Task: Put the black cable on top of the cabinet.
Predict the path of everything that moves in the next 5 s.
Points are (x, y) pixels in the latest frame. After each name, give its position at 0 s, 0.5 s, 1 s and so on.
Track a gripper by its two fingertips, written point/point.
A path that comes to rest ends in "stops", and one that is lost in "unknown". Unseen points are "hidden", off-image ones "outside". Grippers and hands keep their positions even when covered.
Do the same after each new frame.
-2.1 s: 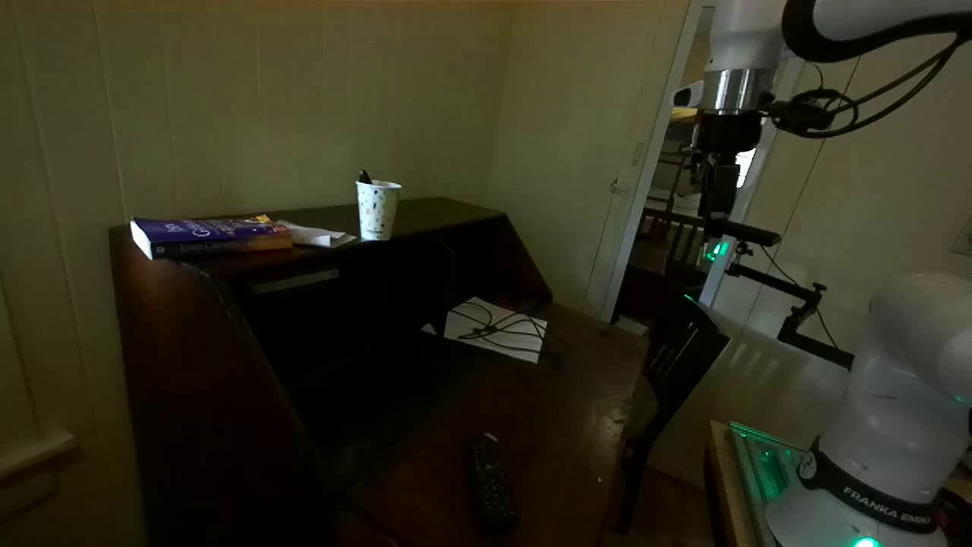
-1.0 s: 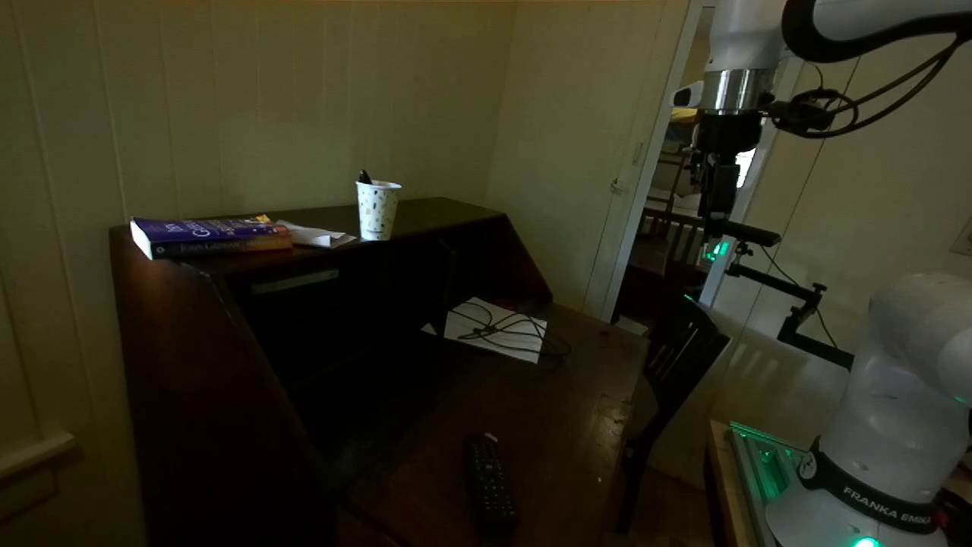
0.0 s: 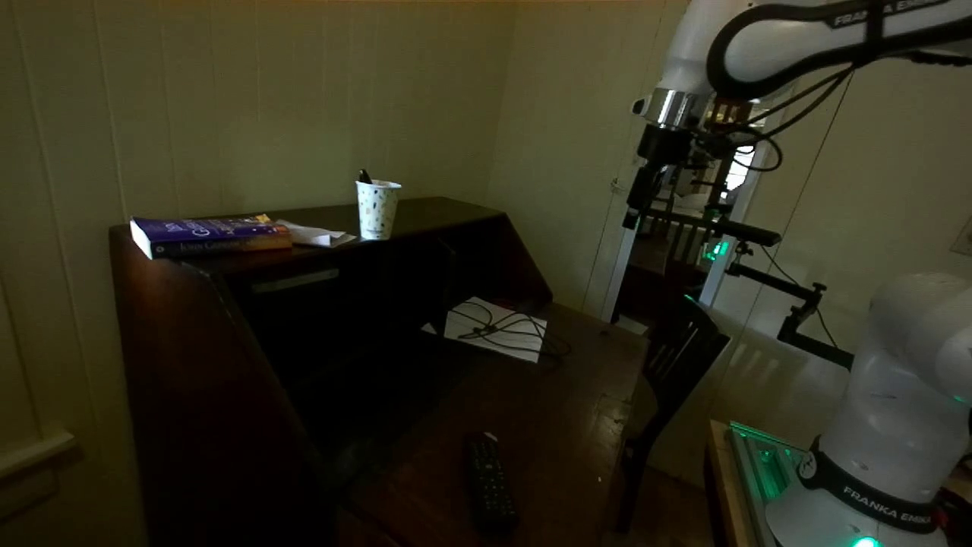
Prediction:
black cable: (507, 333) (507, 333) (507, 333) (507, 333) (507, 333) (507, 333) (507, 333) (506, 334) (516, 313) (526, 290) (544, 217)
gripper: (640, 218)/(628, 228) (589, 245)/(573, 252) (573, 260)/(557, 268) (569, 261)/(554, 268) (551, 277)/(544, 286) (538, 302)/(531, 312) (531, 316)/(527, 322) (526, 322)/(524, 324) (529, 316)/(528, 317) (551, 262)/(551, 262) (579, 183)/(578, 184)

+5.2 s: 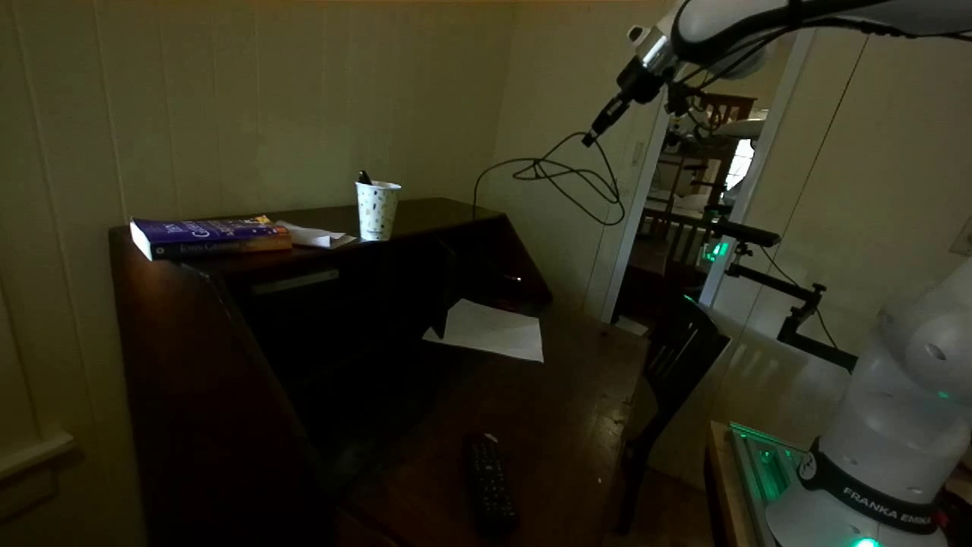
black cable: (551, 187) (528, 104) (514, 102) (467, 108) (426, 133) (441, 158) (428, 171) (421, 190) (422, 199) stops
gripper: (587, 141)/(587, 142) (574, 44)/(573, 45) (568, 44)/(568, 45) (516, 51)/(515, 52) (458, 85)/(458, 86) (480, 114)/(479, 115) (462, 135)/(461, 136) (449, 161)/(449, 163) (435, 178)/(435, 180) (458, 160)/(453, 171) (497, 120)/(486, 133)

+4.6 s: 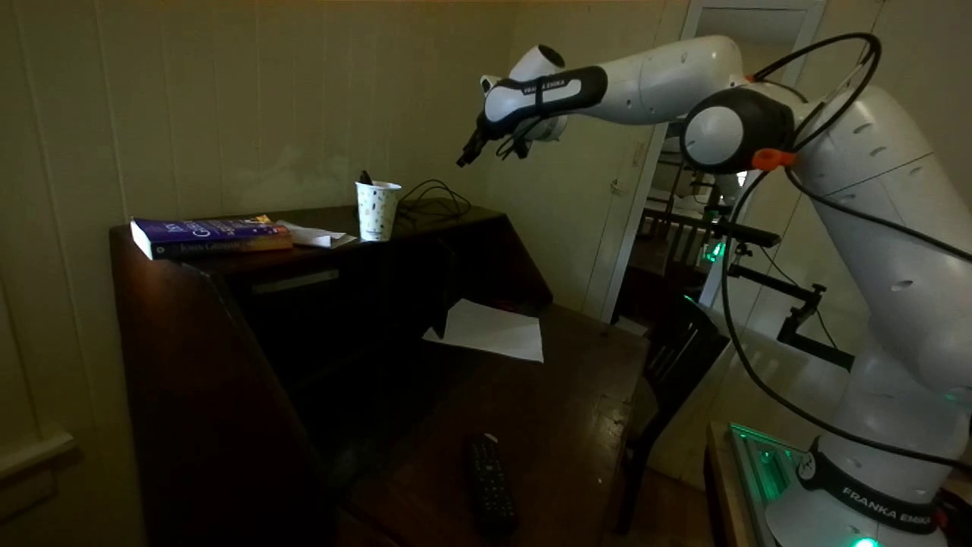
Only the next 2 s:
gripper: (467, 150)/(461, 163) (505, 119)/(493, 129) (539, 133)/(520, 130) (562, 185)/(540, 196) (568, 240)/(546, 256)

